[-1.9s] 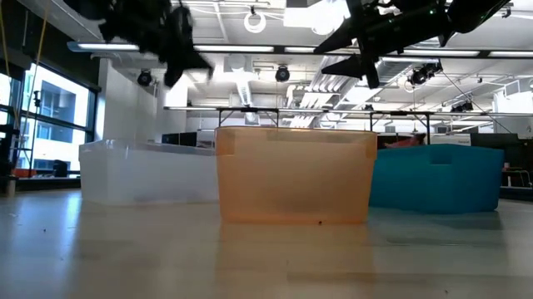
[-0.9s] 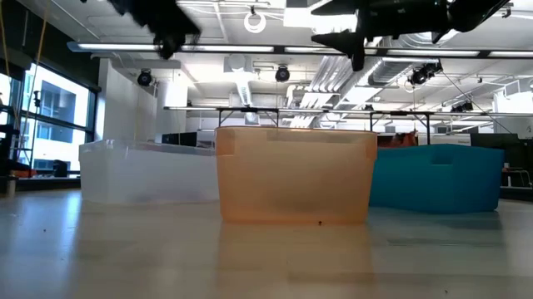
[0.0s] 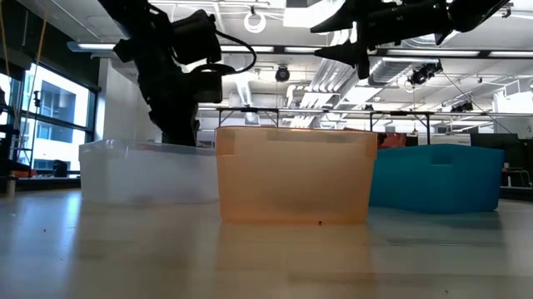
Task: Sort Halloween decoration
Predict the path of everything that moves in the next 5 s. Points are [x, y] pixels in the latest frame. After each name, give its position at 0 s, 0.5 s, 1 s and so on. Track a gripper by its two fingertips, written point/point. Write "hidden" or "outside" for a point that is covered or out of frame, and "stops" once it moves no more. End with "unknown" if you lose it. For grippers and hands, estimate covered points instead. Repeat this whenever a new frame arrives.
robot's left gripper: [197, 164]/[196, 161] [220, 68]/[224, 57] [220, 64]/[224, 52] [217, 68]/[221, 56] [208, 76]/[211, 66] [214, 70]/[218, 59] [239, 29]/[238, 9] [241, 21]/outside [241, 17]/outside outside outside
robot's right gripper: [311, 32]/[314, 53] [309, 97]/[321, 107] [296, 174]/[314, 175] [298, 191]/[316, 191] [314, 186]/[315, 186] [363, 156]/[363, 156] [343, 27]/[343, 27] [311, 5]/[311, 5] [304, 7]/[304, 7] [217, 84]/[217, 84] [193, 139]/[197, 146]

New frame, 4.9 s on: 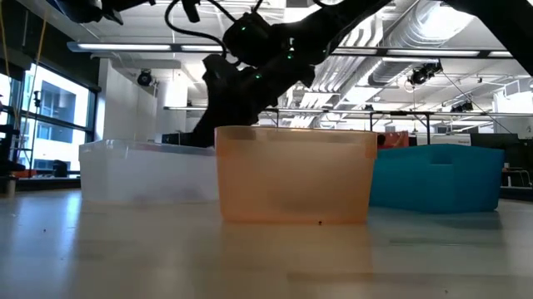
robot's left gripper: outside outside [233, 39]/[237, 21] [239, 145]/[247, 140] [235, 191]/[243, 190] [245, 171]/[246, 171] [249, 177]/[258, 174] [248, 190]/[256, 189] [231, 172]/[231, 172] [234, 104]/[234, 104] [234, 26]/[234, 26]
robot's right gripper: [194, 142]/[196, 145] [216, 122]/[221, 136] [295, 112]/[302, 124] [329, 108]/[338, 124] [329, 113]/[339, 128] [326, 110]/[336, 125] [324, 108]/[334, 123] [324, 109]/[335, 124] [324, 110]/[336, 124] [319, 100]/[328, 116] [303, 3]/[299, 21]

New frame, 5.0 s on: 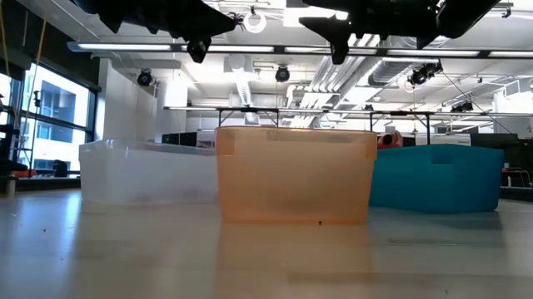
black toy spider: [236, 20] [224, 21] hidden hidden hidden hidden hidden hidden hidden hidden hidden
robot's left gripper: [234, 26]/[234, 26] [223, 25]/[223, 25] [154, 130]/[154, 130] [151, 176]/[151, 176] [146, 175]/[142, 173] [216, 71]/[218, 63] [220, 74]/[226, 65] [224, 74]/[231, 64] [225, 74]/[231, 64] [216, 67]/[222, 57] [226, 47]/[230, 38]
robot's right gripper: [303, 3]/[299, 21] [302, 7]/[300, 17] [303, 42]/[303, 43] [306, 57]/[306, 58] [306, 59]/[306, 59] [300, 28]/[300, 28] [304, 66]/[307, 72] [302, 157]/[312, 160] [300, 193]/[311, 193] [311, 179]/[311, 179] [324, 123]/[324, 123]

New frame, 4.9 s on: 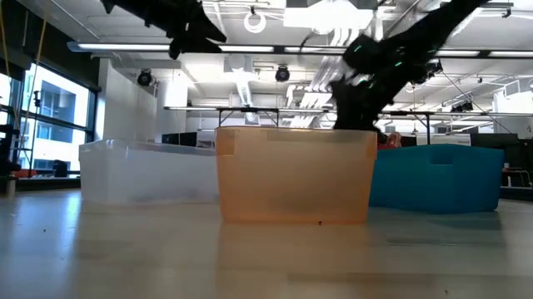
robot's left gripper: [220, 51]/[224, 41] [255, 30]/[254, 14] [263, 17]/outside [231, 5]/outside outside outside outside outside outside [243, 7]/outside [238, 133]/[248, 127]
robot's right gripper: [328, 149]/[328, 149] [314, 7]/[314, 7] [303, 11]/[303, 11] [282, 51]/[282, 51] [198, 124]/[198, 124] [185, 171]/[185, 171] [186, 172]/[191, 174] [174, 125]/[190, 137] [288, 104]/[295, 112] [320, 36]/[322, 60] [317, 37]/[321, 58]

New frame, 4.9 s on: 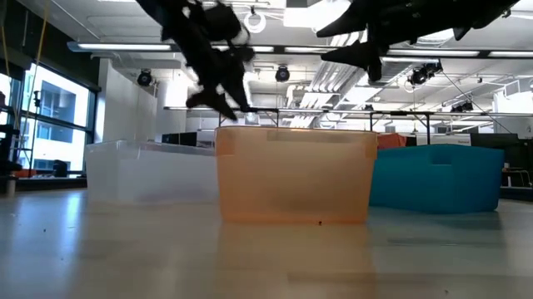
robot's left gripper: [237, 116]/[247, 108] [234, 179]/[245, 176] [236, 190]/[246, 188] [238, 187]/[238, 186] [243, 92]/[243, 92] outside outside [159, 89]/[159, 89] [149, 162]/[149, 162] [160, 170]/[160, 170] [166, 169]/[164, 169]
robot's right gripper: [317, 36]/[321, 56] [318, 44]/[324, 63] [318, 46]/[325, 65] [318, 47]/[325, 67] [319, 48]/[325, 67] [317, 5]/[316, 30] [318, 3]/[316, 26] [316, 8]/[317, 31] [316, 18]/[318, 39] [317, 24]/[319, 45] [317, 29]/[320, 50]

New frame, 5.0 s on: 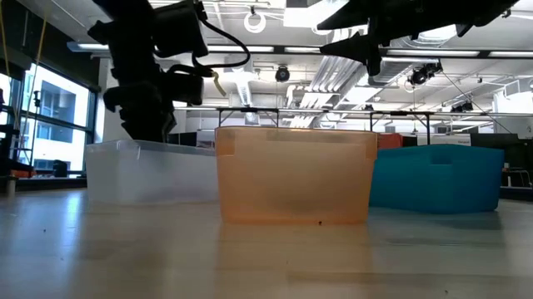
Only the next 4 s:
robot's left gripper: [166, 169]/[164, 169] [214, 56]/[217, 43] outside [180, 8]/[180, 8] [159, 26]/[159, 26] [157, 48]/[157, 48] [156, 79]/[156, 79] stops
robot's right gripper: [317, 29]/[320, 50] outside [345, 11]/[345, 12] [360, 15]/[360, 16] [362, 15]/[362, 15] [388, 21]/[388, 21] [406, 45]/[406, 45] [416, 60]/[416, 60] [412, 78]/[412, 78]

